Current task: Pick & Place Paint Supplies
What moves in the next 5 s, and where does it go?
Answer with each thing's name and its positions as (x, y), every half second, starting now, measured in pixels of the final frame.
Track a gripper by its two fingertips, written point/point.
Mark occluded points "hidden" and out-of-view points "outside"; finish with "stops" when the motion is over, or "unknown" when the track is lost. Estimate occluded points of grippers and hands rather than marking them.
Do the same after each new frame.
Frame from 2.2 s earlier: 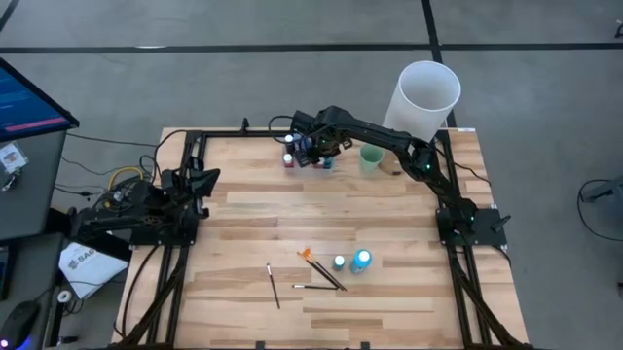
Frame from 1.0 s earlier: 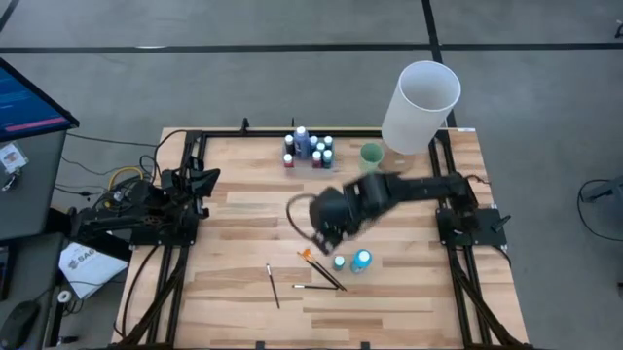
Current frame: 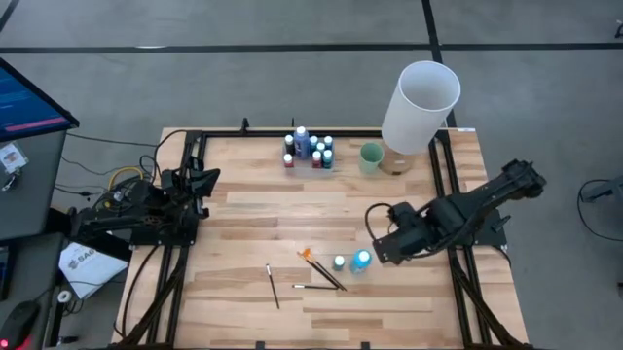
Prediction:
large light blue paint bottle: (360, 262) (360, 262) (360, 264) (360, 264) (360, 263) (360, 262) (342, 223) (319, 175) (298, 146) stops
robot's right gripper: (387, 249)/(404, 242) (362, 251)/(377, 243) (357, 253)/(372, 245) (355, 265)/(369, 255) (359, 264)/(371, 257) (363, 259)/(370, 255) (355, 219)/(362, 215) (334, 166)/(340, 164) (306, 145)/(312, 143) (309, 139)/(315, 136) (312, 145)/(319, 142)

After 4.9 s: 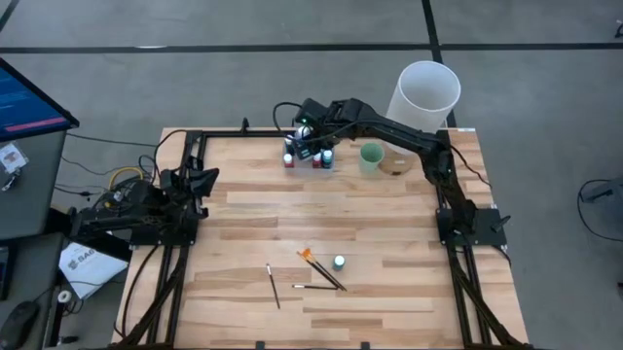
robot's right gripper: (313, 145)/(319, 142) (309, 151)/(316, 148) (308, 151)/(314, 148) (301, 150)/(312, 145) (313, 155)/(327, 148) (323, 242)/(334, 229) (328, 256)/(340, 243) (338, 257)/(349, 245) (340, 258)/(349, 243) (373, 238)/(384, 228) (354, 232)/(363, 227)

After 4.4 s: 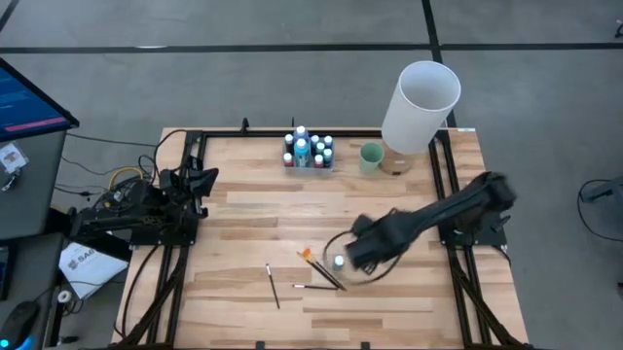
small teal paint bottle: (339, 263) (339, 263) (339, 263) hidden hidden hidden hidden hidden (311, 201) hidden hidden
robot's right gripper: (370, 246)/(380, 233) (360, 234)/(369, 228) (335, 244)/(341, 238) (332, 258)/(338, 249) (335, 264)/(345, 248) (333, 266)/(343, 250) (336, 264)/(344, 251) (335, 251)/(339, 245) (309, 175)/(314, 170) (309, 158)/(314, 154) (307, 160)/(312, 156)

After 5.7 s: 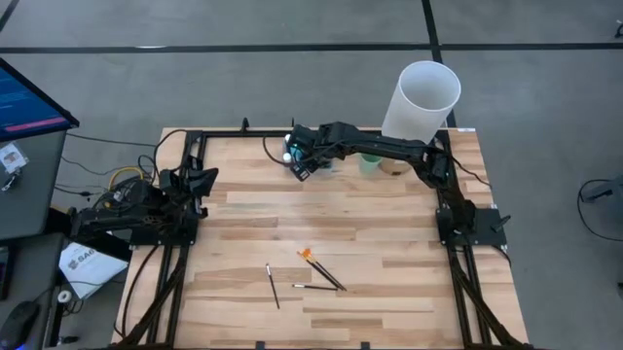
large light blue paint bottle: (297, 151) (294, 149) (285, 145) (284, 145) (285, 146) (289, 150) (290, 151) (290, 151) (290, 151) (290, 151) (280, 151)
robot's right gripper: (309, 162)/(314, 158) (307, 159)/(313, 154) (309, 163)/(315, 159) (303, 160)/(310, 155) (288, 154)/(296, 146) (268, 134)/(278, 123) (266, 133)/(275, 122) (270, 135)/(279, 124) (272, 138)/(281, 128) (275, 137)/(279, 133) (262, 135)/(266, 131)

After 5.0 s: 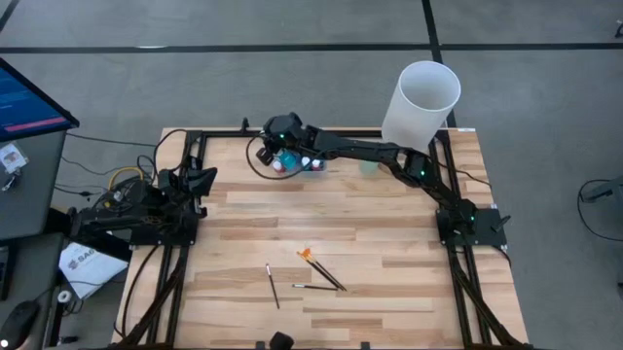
large light blue paint bottle: (280, 151) (272, 151) (267, 151) (273, 151) (278, 156) (277, 162) stops
robot's left gripper: (216, 169)/(216, 169) (216, 169)/(216, 169) (216, 169)/(216, 169) (216, 169)/(216, 169) (216, 169)/(216, 169) (216, 169)/(216, 169) (216, 169)/(216, 169) (216, 169)/(216, 169) (217, 169)/(217, 169) (229, 173)/(229, 173) (235, 175)/(235, 175)
robot's right gripper: (262, 135)/(266, 131) (256, 137)/(259, 133) (252, 140)/(256, 136) (272, 136)/(276, 132) (272, 150)/(276, 146) (272, 154)/(278, 149) (269, 156)/(278, 146) (304, 200)/(313, 190) (301, 242)/(307, 234) (303, 255)/(310, 245) (305, 254)/(312, 244)

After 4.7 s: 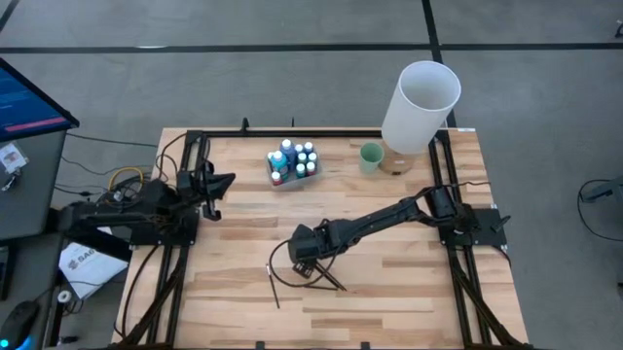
wide orange-bristled paintbrush: (325, 270) (325, 270) (325, 270) (326, 270) (326, 270) (326, 270) (325, 269) (325, 268) hidden hidden (341, 207)
slender dark paintbrush: (324, 271) (324, 271) (324, 271) (326, 273) (327, 274) (349, 275) (395, 274) (423, 264) (434, 260) (441, 259) (444, 259)
robot's left gripper: (235, 175)/(235, 175) (222, 171)/(222, 171) (209, 167)/(209, 167) (232, 178)/(232, 178) (242, 188)/(242, 188) stops
robot's right gripper: (304, 256)/(311, 245) (305, 252)/(311, 242) (306, 249)/(312, 240) (303, 249)/(311, 238) (304, 250)/(312, 239) (306, 259)/(313, 248) (309, 253)/(317, 242) (311, 250)/(318, 240) (315, 246)/(318, 243) (311, 232)/(311, 232) (338, 192)/(338, 192)

